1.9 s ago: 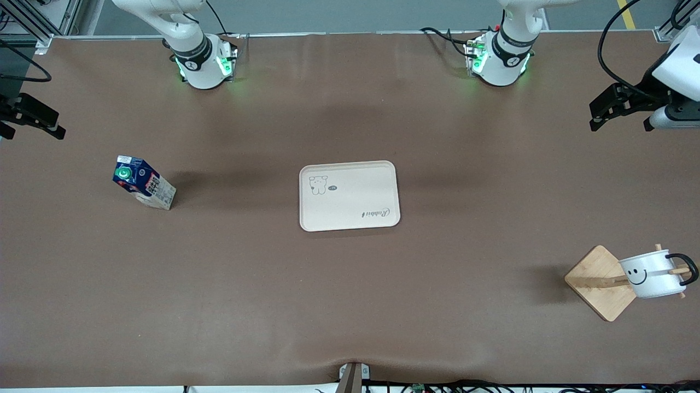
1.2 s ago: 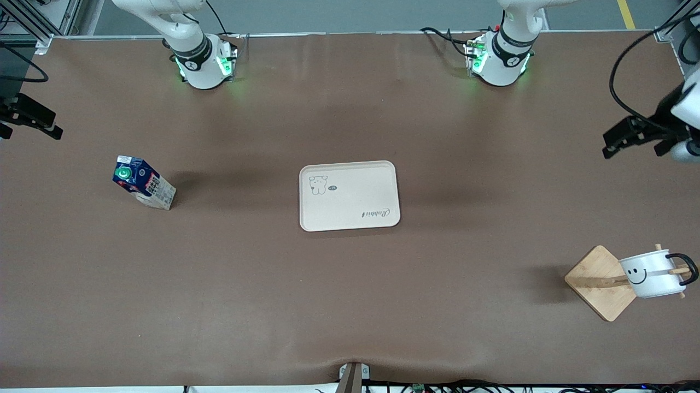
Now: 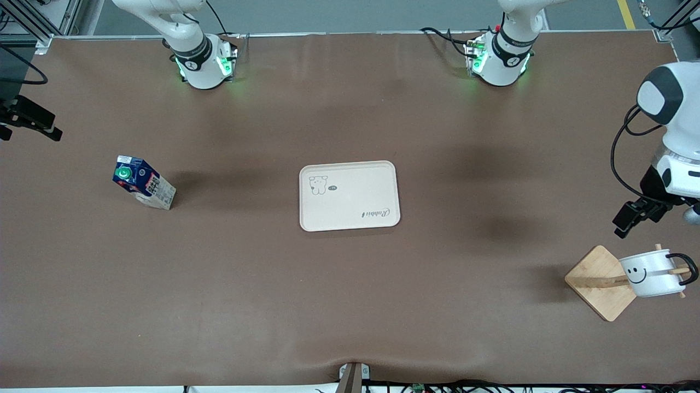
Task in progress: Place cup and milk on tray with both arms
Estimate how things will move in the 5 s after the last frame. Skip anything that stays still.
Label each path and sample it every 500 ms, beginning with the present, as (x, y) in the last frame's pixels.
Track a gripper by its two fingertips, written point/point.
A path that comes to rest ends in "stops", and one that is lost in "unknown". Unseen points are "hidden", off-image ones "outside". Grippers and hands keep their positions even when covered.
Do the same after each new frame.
white smiley cup: (654, 274) (654, 274) (654, 274) (654, 274) (655, 276) (656, 281) (657, 287) (653, 286) (645, 280) (637, 273) (599, 265)
robot's left gripper: (621, 235)/(651, 221) (619, 254)/(645, 241) (620, 267)/(643, 256) (620, 273)/(634, 267) (619, 274)/(628, 271) (622, 273)/(624, 272) (624, 274)/(626, 273) (621, 274)/(623, 273) (617, 261)/(619, 261) (607, 253)/(610, 253) (572, 245)/(574, 244)
robot's right gripper: (12, 136)/(59, 137) (12, 137)/(59, 137) (12, 137)/(59, 137) (12, 136)/(58, 137) (12, 137)/(58, 137) (12, 137)/(58, 138) (12, 137)/(58, 138) (15, 140)/(61, 141) (25, 151)/(69, 152) (57, 176)/(96, 177) (80, 187)/(115, 189)

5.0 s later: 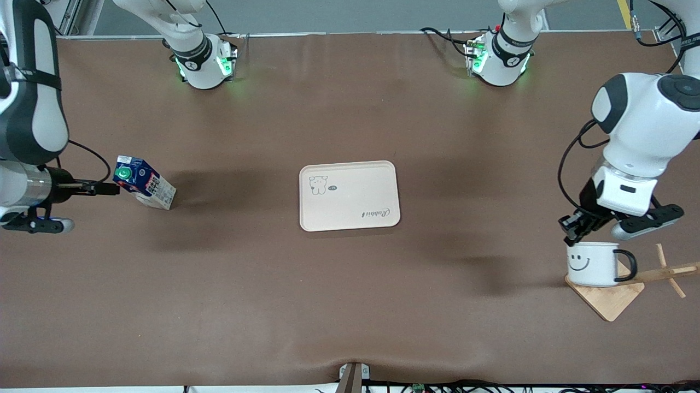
white smiley cup: (596, 264) (520, 236) (431, 205) (386, 189) hidden hidden (382, 169) stops
blue and white milk carton: (144, 182) (144, 182) (144, 182) (144, 182) (141, 181) (134, 181) (127, 181) (123, 182) (119, 186) (127, 191) (206, 194)
robot's left gripper: (568, 244)/(570, 243) (497, 219)/(499, 218) (408, 185)/(409, 185) (365, 171)/(367, 169) (354, 169)/(355, 167) (359, 169)/(360, 167) (362, 165)/(364, 163) (365, 167)/(366, 165) (363, 168)/(364, 165) (358, 169)/(373, 149) (396, 184)/(416, 156)
robot's right gripper: (83, 187)/(117, 190) (101, 180)/(133, 182) (108, 173)/(139, 175) (115, 169)/(145, 172) (122, 167)/(142, 169) (118, 163)/(138, 165) (104, 164)/(126, 166) (97, 168)/(120, 170) (94, 172)/(117, 173) (102, 176)/(126, 177) (182, 179)/(205, 180)

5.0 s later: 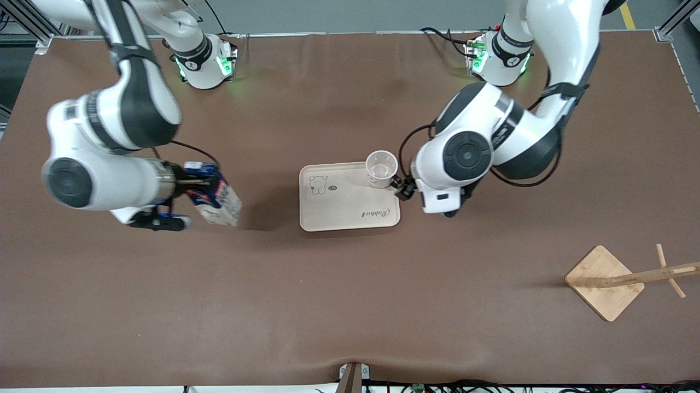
blue and white milk carton: (212, 194) (279, 190) (302, 185) (315, 182) stops
robot's left gripper: (401, 186)/(422, 157) (463, 209)/(486, 180) (509, 207)/(541, 184) (566, 180)/(606, 163) (613, 149)/(660, 138) (606, 138)/(654, 129) (591, 136)/(639, 130) (590, 142)/(637, 135) (577, 142)/(624, 137) stops
robot's right gripper: (189, 179)/(213, 180) (266, 176)/(287, 180) (295, 168)/(316, 172) (298, 172)/(318, 173) (299, 172)/(320, 172) (296, 176)/(326, 177) (297, 178)/(327, 178) (291, 187)/(322, 188) (241, 192)/(272, 196) (157, 208)/(186, 207) (45, 180)/(91, 178)

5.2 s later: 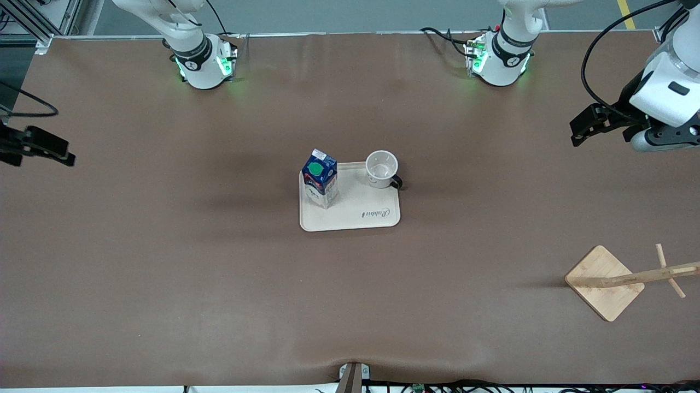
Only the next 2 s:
robot's left gripper: (575, 143)/(622, 138) (572, 143)/(619, 139) (565, 144)/(611, 141) (564, 146)/(610, 143) (563, 158)/(609, 155)
robot's right gripper: (22, 159)/(71, 159) (25, 125)/(73, 126) (27, 116)/(71, 119) (15, 115)/(62, 117) (15, 118)/(63, 117)

